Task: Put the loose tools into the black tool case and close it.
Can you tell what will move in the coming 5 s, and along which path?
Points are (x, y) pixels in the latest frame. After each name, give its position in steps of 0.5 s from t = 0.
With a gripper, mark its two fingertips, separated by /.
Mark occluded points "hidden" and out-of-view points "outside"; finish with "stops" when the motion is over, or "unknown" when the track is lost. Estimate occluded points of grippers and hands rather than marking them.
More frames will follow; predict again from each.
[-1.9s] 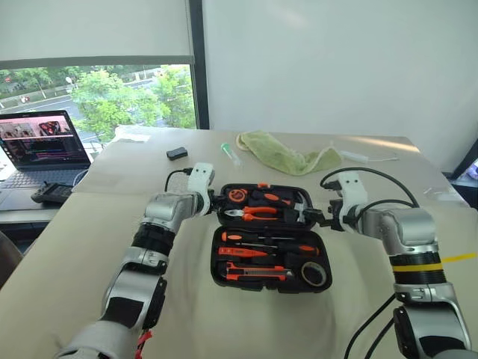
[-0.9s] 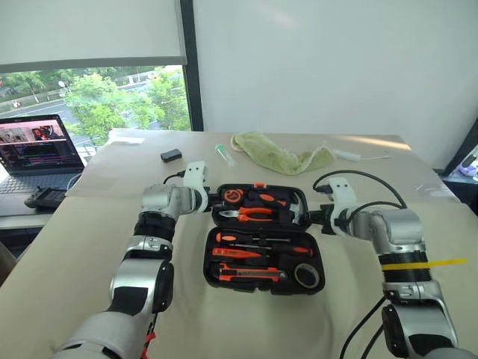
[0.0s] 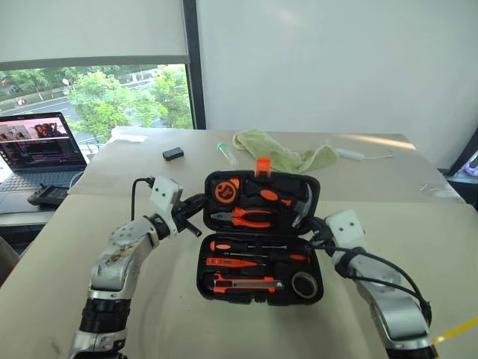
black tool case: (261, 238) (261, 252) (256, 260) (262, 267) (262, 281) (262, 300) (258, 304) (257, 299) (256, 278) (259, 271) (259, 268)
left gripper: (208, 195)/(208, 201) (203, 210)/(202, 216) (196, 215)/(197, 219) (186, 237)/(192, 248) (183, 212)/(191, 217) (193, 213)/(199, 219) (202, 236)/(204, 242) (194, 272)/(194, 275) (195, 269)/(195, 273) (200, 249)/(200, 253) (202, 249)/(202, 253)
right gripper: (307, 218)/(305, 225) (317, 233)/(312, 239) (317, 237)/(312, 245) (320, 244)/(315, 251) (328, 261)/(321, 268) (343, 292)/(337, 309) (354, 321)/(345, 330) (324, 295)/(324, 299) (309, 253)/(307, 258) (324, 252)/(322, 256) (317, 271)/(316, 277)

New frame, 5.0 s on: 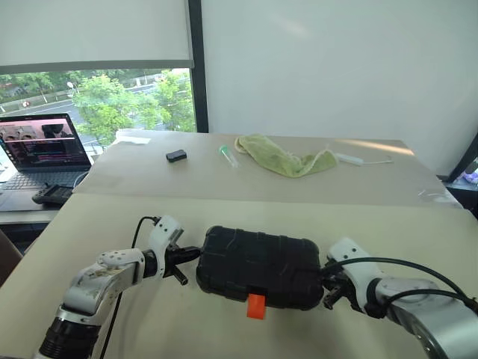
black tool case: (259, 268) (263, 250) (261, 243) stops
left gripper: (202, 249)/(202, 253) (202, 226)/(201, 230) (212, 216)/(213, 219) (247, 240)/(250, 243) (253, 246)/(256, 249) stops
right gripper: (317, 271)/(316, 277) (321, 247)/(320, 252) (311, 245)/(310, 249) (272, 265)/(270, 268) (263, 272)/(261, 275) (263, 276)/(260, 279) (264, 276)/(261, 279) (264, 273)/(262, 276) (271, 279)/(268, 281) (271, 276)/(269, 279) (266, 272)/(264, 276)

